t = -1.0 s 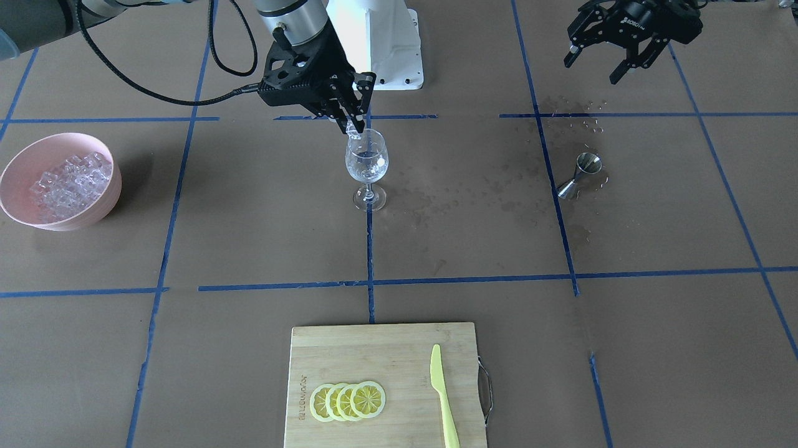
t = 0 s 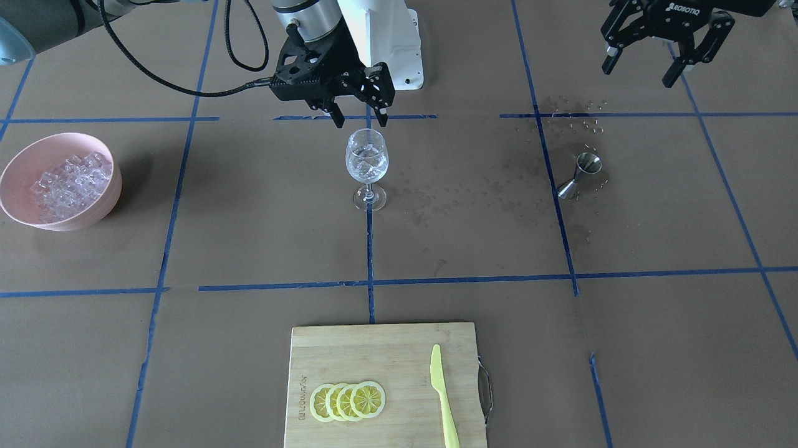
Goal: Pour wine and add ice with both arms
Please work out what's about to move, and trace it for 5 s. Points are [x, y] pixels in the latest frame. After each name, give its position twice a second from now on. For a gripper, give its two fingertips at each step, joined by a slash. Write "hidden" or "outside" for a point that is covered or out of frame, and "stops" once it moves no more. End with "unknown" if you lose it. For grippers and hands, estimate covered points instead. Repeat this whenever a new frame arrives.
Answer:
robot's left gripper: [664, 85]/[608, 73] [730, 93]/[664, 83] outside/[762, 130] outside outside outside outside outside outside stops
robot's right gripper: [383, 124]/[346, 125] [370, 130]/[321, 132] [274, 180]/[219, 182] [125, 224]/[57, 226] [5, 237]/outside outside outside outside outside outside outside

